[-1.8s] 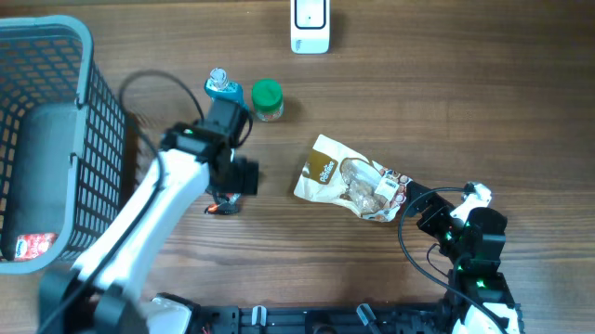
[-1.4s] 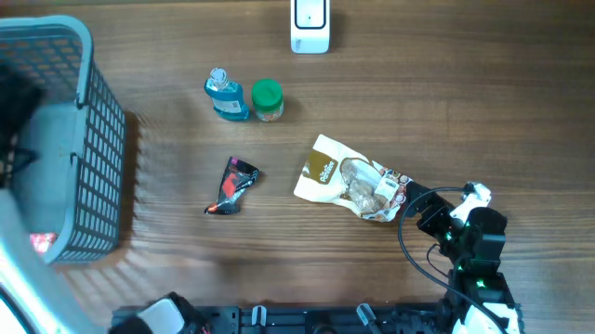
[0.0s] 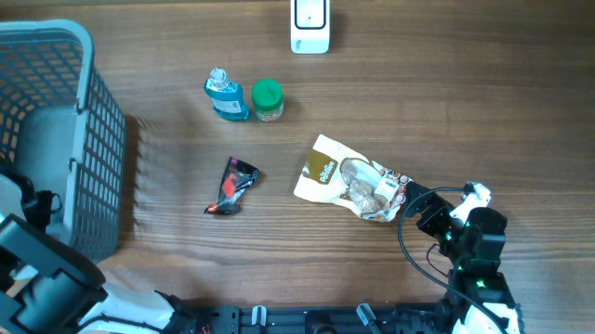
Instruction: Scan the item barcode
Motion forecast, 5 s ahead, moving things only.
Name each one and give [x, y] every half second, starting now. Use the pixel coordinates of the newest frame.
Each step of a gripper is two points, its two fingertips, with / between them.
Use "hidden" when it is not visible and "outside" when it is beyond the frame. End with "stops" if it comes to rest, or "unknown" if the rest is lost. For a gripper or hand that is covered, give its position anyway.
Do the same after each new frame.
small red tissue pack: hidden [22, 264] [28, 193] [70, 101] [232, 144] [336, 261] stops
robot's left gripper: [32, 266]/[39, 223] [38, 247]/[39, 247] [20, 199]/[20, 199] [29, 77]/[29, 77] [228, 117]/[228, 117] [246, 108]/[286, 134] [210, 104]/[260, 101] [216, 177]/[261, 173] [224, 195]/[267, 192] [252, 188]/[290, 181] [288, 195]/[317, 177]
robot's right gripper: [409, 184]/[435, 201] [409, 184]/[435, 201] [409, 185]/[435, 202] [409, 185]/[435, 202] [409, 185]/[435, 202] [398, 182]/[424, 192] [424, 140]/[466, 150] [366, 190]/[409, 189] [348, 207]/[394, 212] [344, 212]/[382, 217] [344, 212]/[382, 218]

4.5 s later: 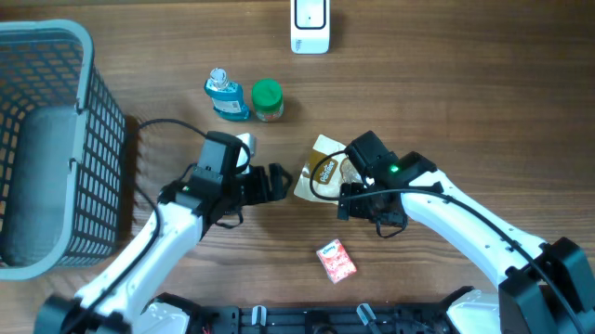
cream and brown snack pouch: [351, 180] [351, 180] [352, 180] [356, 181] [360, 181] [362, 182] [377, 190] [393, 198] [399, 201] [398, 198] [383, 183]
robot's left gripper: [252, 188]/[290, 181] [288, 195]/[317, 177] [301, 192]/[315, 180] [308, 187]/[308, 187] [313, 190]/[334, 167] [314, 187]/[331, 170] [333, 186]/[336, 184] [336, 181]/[337, 180] [342, 180]/[366, 175] [340, 196]/[369, 184] [375, 205]/[381, 201]
robot's right gripper: [344, 212]/[382, 217] [344, 212]/[382, 218] [344, 212]/[383, 218] [345, 214]/[384, 220] [347, 214]/[383, 220] [376, 194]/[420, 211] [378, 192]/[421, 210] [378, 198]/[420, 215] [397, 175]/[439, 196] [421, 170]/[460, 196] [422, 173]/[461, 199]

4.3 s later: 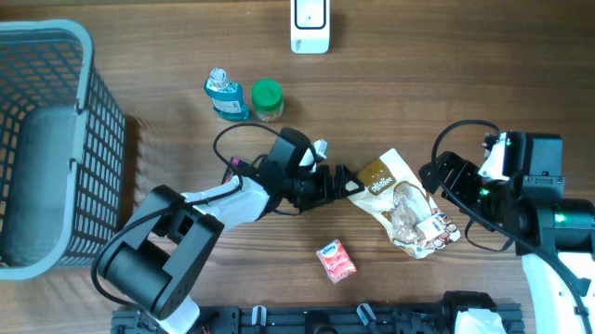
cream and brown snack pouch: [403, 203] [388, 188] [373, 172] [359, 158] [356, 155] [354, 152] [348, 149] [334, 148] [327, 154] [334, 154] [336, 155]
robot's left gripper: [333, 198]/[363, 189] [366, 205]/[392, 190] [375, 198]/[375, 198] [333, 159]/[333, 159] [333, 158]/[333, 158] [332, 155]/[332, 155] [320, 144]/[320, 144] [298, 129]/[298, 129] [299, 155]/[299, 155] [305, 145]/[305, 145] [287, 167]/[316, 157]
robot's right gripper: [421, 170]/[460, 196] [421, 170]/[460, 196] [422, 177]/[461, 203] [379, 185]/[379, 185] [371, 204]/[371, 204] [366, 205]/[366, 205] [360, 204]/[361, 204] [359, 203]/[360, 204] [343, 181]/[371, 206] [403, 165]/[426, 197] [402, 166]/[426, 196]

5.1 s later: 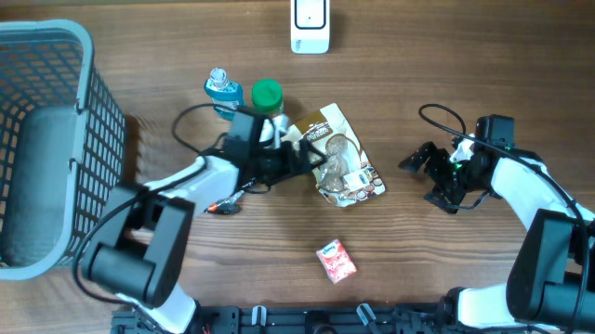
cream and brown snack pouch: [336, 156] [340, 140] [345, 123] [304, 85] [295, 74] [297, 5] hidden hidden [327, 10] [310, 4] hidden
robot's left gripper: [294, 170]/[324, 160] [326, 161]/[326, 161] [327, 136]/[327, 136] [283, 98]/[283, 98] [274, 87]/[274, 87] outside outside outside [335, 16]/[335, 16] [330, 1]/[330, 1] outside
robot's right gripper: [402, 167]/[426, 197] [401, 168]/[427, 197] [401, 168]/[427, 197] [401, 168]/[427, 197] [401, 169]/[427, 197] [401, 169]/[427, 197] [401, 168]/[427, 196] [408, 155]/[435, 180] [410, 152]/[438, 176] [410, 151]/[439, 174] [419, 147]/[450, 167]

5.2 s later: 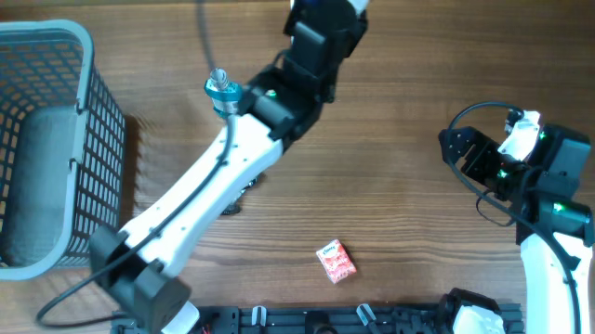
cream and brown snack pouch: hidden [356, 39] [392, 65] [399, 65] [415, 69] [488, 98] [575, 133] [571, 141] [567, 148] stops
robot's left gripper: outside [330, 23]/[330, 23] [369, 58]/[369, 58] [380, 62]/[380, 62] [381, 62]/[385, 60] [344, 66]/[380, 54] [331, 50]/[372, 44] [307, 42]/[353, 40] [183, 60]/[239, 57] [198, 86]/[243, 95] [205, 83]/[248, 91]
robot's right gripper: [441, 133]/[474, 153] [450, 107]/[437, 120] [401, 88]/[395, 99] [403, 85]/[396, 92] [404, 92]/[404, 92] [577, 118]/[577, 119] [571, 144]/[570, 145] [593, 130]/outside [428, 114]/[465, 137] [371, 140]/[411, 153] [371, 138]/[411, 150]

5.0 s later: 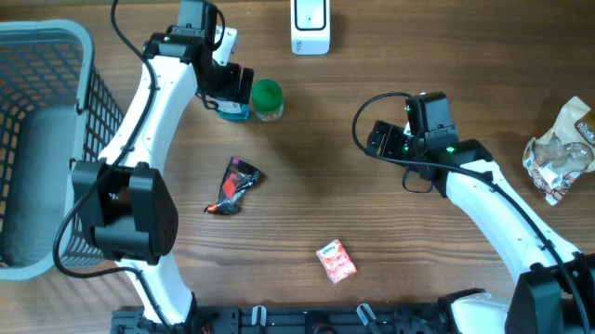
blue mouthwash bottle: [226, 96] [226, 96] [222, 99] [239, 101] [284, 96] [311, 73] [318, 35] hidden hidden hidden hidden
robot's left gripper: [205, 83]/[248, 91] [211, 85]/[249, 92] [207, 91]/[235, 94] [219, 101]/[246, 89] [273, 89]/[290, 68] [289, 82]/[305, 58] [285, 20]/[314, 10] outside outside outside outside
robot's right gripper: [371, 138]/[411, 150] [370, 137]/[410, 150] [370, 136]/[410, 149] [370, 136]/[410, 148] [374, 135]/[414, 147] [374, 136]/[415, 148] [375, 133]/[417, 142] [378, 124]/[422, 130] [391, 117]/[435, 123] [395, 113]/[439, 119] [389, 117]/[431, 122]

